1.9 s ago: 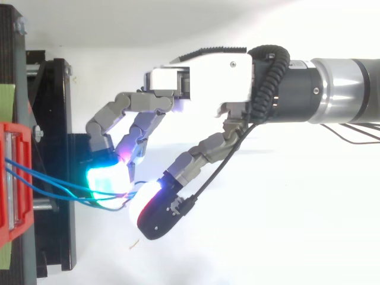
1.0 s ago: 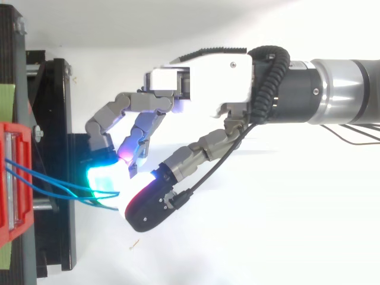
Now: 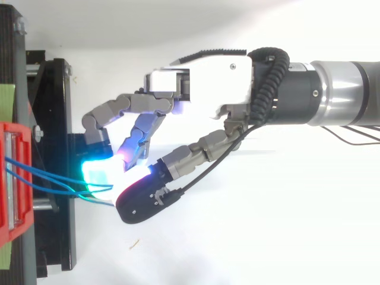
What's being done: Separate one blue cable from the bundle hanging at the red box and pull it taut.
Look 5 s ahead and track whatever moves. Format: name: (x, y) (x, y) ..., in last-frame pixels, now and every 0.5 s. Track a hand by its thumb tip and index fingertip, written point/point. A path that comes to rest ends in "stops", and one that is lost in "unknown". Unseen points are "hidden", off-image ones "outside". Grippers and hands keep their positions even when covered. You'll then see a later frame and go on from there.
blue cable: (74, 181) (75, 185) (75, 186) (75, 185) (79, 184) (80, 187) (79, 189) (77, 184) (79, 190) (78, 188) (76, 186)
blue cable: (65, 193) (65, 196) (65, 197) (65, 197) (67, 196) (67, 200) (66, 204) (65, 200) (65, 208) stops
blue cable: (66, 186) (66, 189) (67, 190) (67, 189) (68, 187) (68, 188) (67, 189) (66, 189) (65, 195) (66, 193) (66, 192)
robot hand: (116, 208)/(106, 199) (119, 212)/(104, 204) (121, 208)/(106, 205) (121, 199)/(112, 204) (130, 221)/(121, 202) (132, 228)/(121, 205) (131, 228)/(118, 206) (121, 220)/(113, 202) (128, 225)/(110, 209) (127, 220)/(112, 207) (122, 215)/(113, 207)

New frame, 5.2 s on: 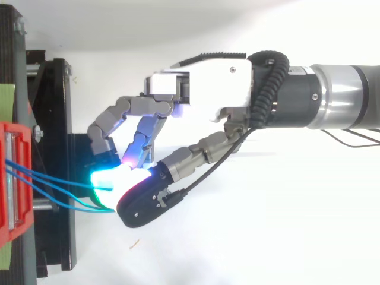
blue cable: (76, 185) (76, 186) (76, 185) (76, 183) (77, 177) (78, 174) (79, 173) (80, 173) (90, 171) (103, 166) (100, 159)
blue cable: (65, 192) (65, 186) (65, 185) (65, 185) (65, 183) (65, 182) (65, 182) (65, 182) (67, 178) (69, 171) (68, 168)
robot hand: (118, 213)/(113, 208) (119, 213)/(115, 210) (116, 211)/(115, 208) (117, 209)/(115, 206) (117, 198)/(114, 203) (115, 189)/(111, 199) (115, 187)/(110, 198) (115, 186)/(110, 196) (128, 184)/(123, 187) (143, 177)/(138, 176) (135, 168)/(128, 173)

